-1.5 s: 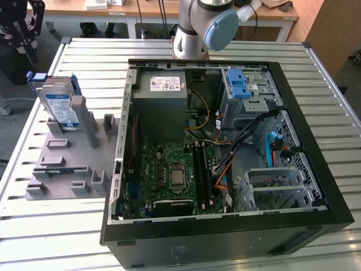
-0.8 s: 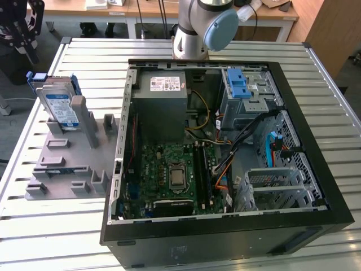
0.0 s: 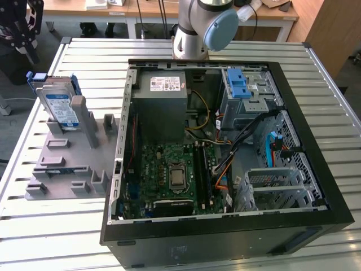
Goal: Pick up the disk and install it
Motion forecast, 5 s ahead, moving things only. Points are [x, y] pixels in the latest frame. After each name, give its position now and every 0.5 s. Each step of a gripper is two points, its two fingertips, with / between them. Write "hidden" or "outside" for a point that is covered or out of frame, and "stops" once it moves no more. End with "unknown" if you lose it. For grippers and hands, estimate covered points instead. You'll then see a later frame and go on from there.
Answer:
black robot gripper: [34, 63]/[37, 62] [35, 64]/[37, 62] [35, 64]/[38, 62] [35, 64]/[38, 62] [36, 64]/[38, 62] [36, 65]/[38, 63] [35, 66]/[38, 64] [34, 67]/[37, 65] [32, 71]/[38, 63] [31, 74]/[40, 61] [29, 77]/[41, 59]

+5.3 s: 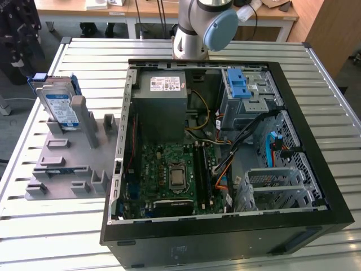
black robot gripper: [29, 79]/[42, 58] [29, 81]/[42, 60] [30, 83]/[43, 61] [32, 84]/[45, 64] [33, 86]/[46, 66] [35, 88]/[47, 68] [36, 89]/[49, 70] [37, 91]/[50, 73] [39, 94]/[51, 75] [40, 96]/[51, 77] [41, 96]/[51, 79]

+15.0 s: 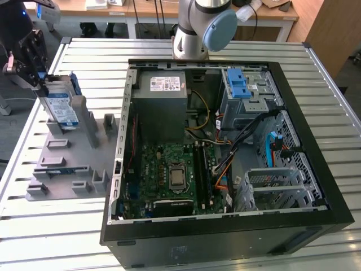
hard disk in blue caddy: [58, 100] [58, 101] [58, 102] [58, 102] [58, 102] [57, 100] [57, 99] [56, 98] [55, 95] [54, 92] [53, 90]
black robot gripper: [43, 97]/[49, 85] [43, 98]/[49, 86] [43, 98]/[49, 87] [43, 98]/[49, 87] [43, 98]/[49, 86] [43, 96]/[48, 85] [42, 95]/[48, 84] [41, 93]/[47, 82] [39, 90]/[45, 78] [38, 86]/[44, 75] [36, 83]/[42, 72]

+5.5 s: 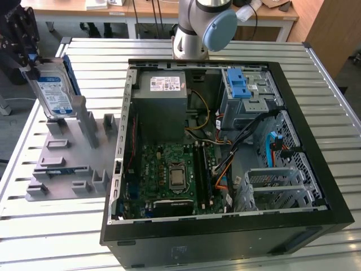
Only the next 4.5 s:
black robot gripper: [34, 80]/[40, 68] [34, 80]/[40, 68] [34, 79]/[40, 68] [33, 78]/[39, 67] [32, 77]/[39, 65] [32, 76]/[38, 65] [32, 76]/[38, 64] [31, 75]/[37, 63] stops

